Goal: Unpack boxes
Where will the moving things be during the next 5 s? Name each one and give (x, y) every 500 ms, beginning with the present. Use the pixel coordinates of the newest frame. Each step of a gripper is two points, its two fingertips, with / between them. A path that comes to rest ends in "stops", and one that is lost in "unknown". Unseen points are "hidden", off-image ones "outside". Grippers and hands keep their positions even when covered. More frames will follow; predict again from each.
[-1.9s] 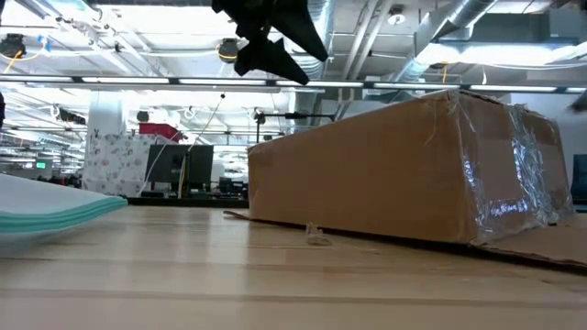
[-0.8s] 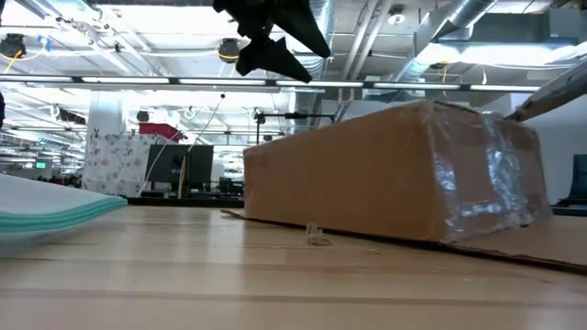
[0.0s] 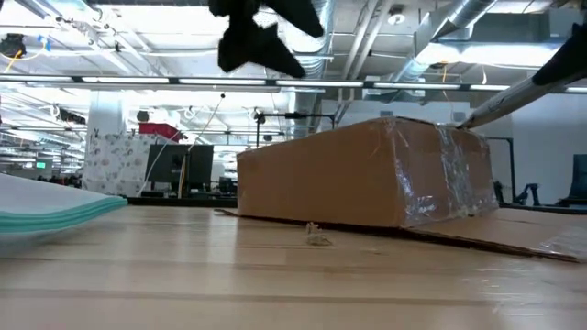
brown cardboard box: (369, 178) (370, 179) (371, 179) (366, 181) (355, 184) (350, 186) (335, 187) (296, 185) (283, 184) (290, 183) (304, 182)
silver utility knife: (532, 89) (535, 90) (539, 91) (531, 99) (511, 108) (499, 114) (488, 119) (476, 124) (486, 119) (495, 113) (512, 121)
robot's left gripper: (298, 68)/(311, 33) (335, 110)/(355, 80) (336, 120)/(356, 92) (335, 122)/(354, 95) (336, 138)/(353, 117) (328, 124)/(334, 123) (342, 158)/(345, 167) (356, 155)/(363, 158) (349, 160)/(356, 163) (354, 159)/(360, 160) (361, 150)/(371, 151)
robot's right gripper: (540, 79)/(536, 86) (532, 86)/(529, 92) (544, 85)/(538, 92) (551, 83)/(545, 91) (505, 109)/(506, 111) (498, 112)/(499, 113) (485, 116)/(487, 116) (464, 128)/(463, 129) (486, 123)/(476, 125) (510, 107)/(495, 113) (522, 133)/(509, 137)

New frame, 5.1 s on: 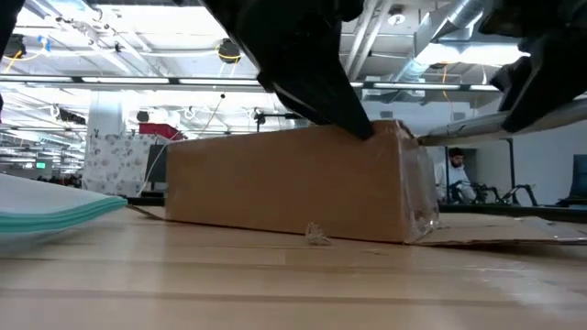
brown cardboard box: (307, 182) (283, 186) (291, 183) stops
silver utility knife: (515, 124) (537, 97) (527, 145) (450, 120) (372, 95) (359, 82) (346, 69) (348, 50) (353, 0) hidden hidden
robot's left gripper: (356, 153)/(366, 153) (343, 155)/(356, 161) (355, 145)/(368, 146) (359, 79)/(376, 60) (326, 57)/(336, 31) (323, 82)/(326, 48) (318, 73)/(319, 48) (311, 67)/(311, 62) (319, 4)/(318, 1) outside outside
robot's right gripper: (524, 125)/(509, 131) outside/(583, 108) (554, 145)/(537, 149) (503, 88)/(489, 97) (367, 94)/(365, 100) (345, 83)/(342, 85) (341, 76)/(339, 76) (341, 48)/(344, 57) outside outside outside

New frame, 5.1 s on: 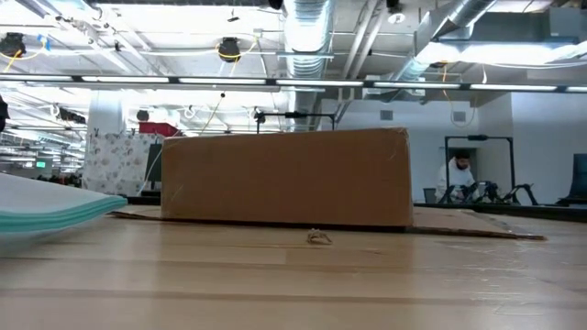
silver utility knife: hidden hidden hidden hidden hidden hidden (313, 65) (284, 82) (279, 91) (274, 101) (271, 107)
robot's left gripper: outside outside outside outside outside (294, 30)/(292, 22) (229, 131)/(222, 127) (230, 143)/(221, 140) (235, 152)/(228, 149) (239, 150)/(233, 148) (240, 150)/(234, 148)
robot's right gripper: outside outside outside outside outside (321, 7)/(322, 12) (305, 53)/(307, 57) (281, 70)/(284, 74) (268, 89)/(271, 92) (267, 96)/(270, 99) (266, 99)/(269, 103)

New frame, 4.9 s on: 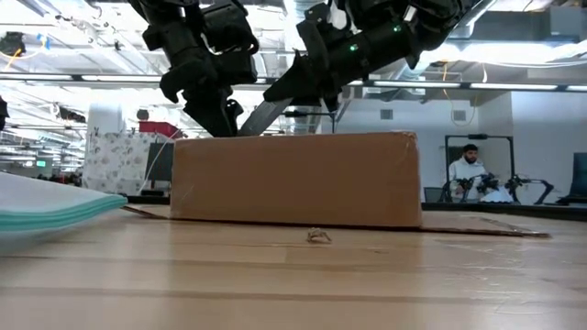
brown cardboard box: (301, 182) (303, 182) (304, 182) (303, 182) (305, 183) (310, 183) (311, 183) (318, 182) (326, 180) (343, 175) (320, 181)
silver utility knife: (271, 108) (271, 100) (272, 102) (272, 107) (280, 115) (297, 122) (329, 119) (355, 114) (380, 109) (396, 103) (383, 111)
robot's left gripper: (240, 150)/(234, 148) (241, 150)/(235, 147) (241, 150)/(235, 147) (242, 149)/(236, 146) (242, 173)/(235, 171) (238, 181)/(231, 179) (237, 182)/(230, 180) (236, 182)/(230, 180) (238, 181)/(231, 180) (244, 179)/(237, 177) (255, 166)/(250, 164)
robot's right gripper: (266, 99)/(269, 102) (263, 87)/(267, 90) (265, 90)/(269, 93) (263, 102)/(267, 105) (268, 119)/(272, 121) (285, 127)/(288, 128) (321, 121)/(323, 123) (343, 122)/(344, 124) (377, 106)/(378, 109) (397, 97)/(398, 100) (383, 101)/(384, 104)

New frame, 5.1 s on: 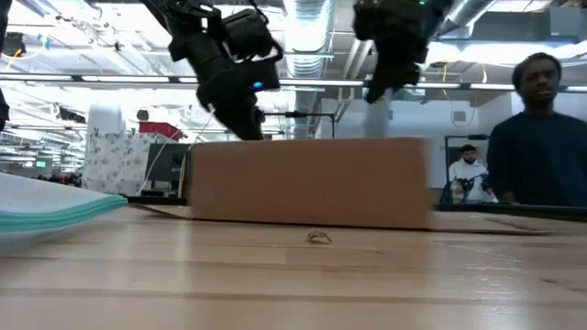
brown cardboard box: (314, 182) (279, 182) (288, 184) (323, 182) (345, 176) (339, 183) stops
silver utility knife: (379, 113) (351, 110) (360, 115) (394, 114) (404, 92) (374, 71) (413, 67) (454, 93) (498, 137) (526, 178) (492, 205)
robot's left gripper: (262, 159)/(258, 157) (296, 123)/(291, 117) (306, 171)/(302, 169) (291, 183)/(288, 181) (287, 186)/(284, 184) (285, 187)/(282, 185) (294, 123)/(291, 118) (300, 117)/(296, 111) (301, 115)/(298, 110) (295, 120)/(292, 115) (293, 122)/(288, 118)
robot's right gripper: (372, 103)/(373, 106) (340, 101)/(342, 104) (346, 105)/(348, 108) (389, 104)/(391, 107) (408, 82)/(411, 86) (354, 63)/(357, 67) (405, 53)/(407, 58) (470, 61)/(473, 63) (521, 159)/(527, 157) (503, 137)/(510, 138) (446, 124)/(458, 123)

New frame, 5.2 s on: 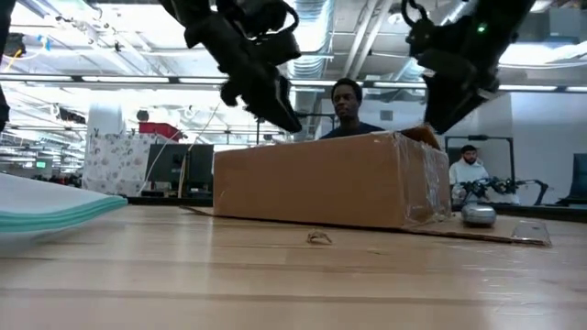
brown cardboard box: (336, 182) (344, 180) (363, 174) (343, 172) (341, 176) (333, 173) (325, 169) (319, 175) (322, 177) (332, 173) (338, 171)
silver utility knife: (479, 215) (479, 215) (483, 214) (474, 215) (474, 215) (469, 214) (464, 213) (465, 215) (476, 217) (494, 218) (504, 218)
robot's left gripper: (299, 126)/(294, 127) (323, 149)/(319, 158) (330, 132)/(330, 132) (329, 94)/(329, 94) (323, 100)/(323, 100) (322, 101)/(322, 101) (298, 146)/(298, 146) (297, 167)/(297, 167) (321, 134)/(321, 134) (303, 42)/(303, 42) (229, 71)/(229, 71)
robot's right gripper: (427, 133)/(439, 132) (407, 144)/(419, 142) (395, 112)/(406, 117) (404, 73)/(408, 74) (441, 98)/(436, 100) (409, 135)/(411, 126) (399, 93)/(400, 93) (422, 146)/(422, 146) (437, 173)/(441, 176) (423, 81)/(424, 94) (392, 60)/(384, 83)

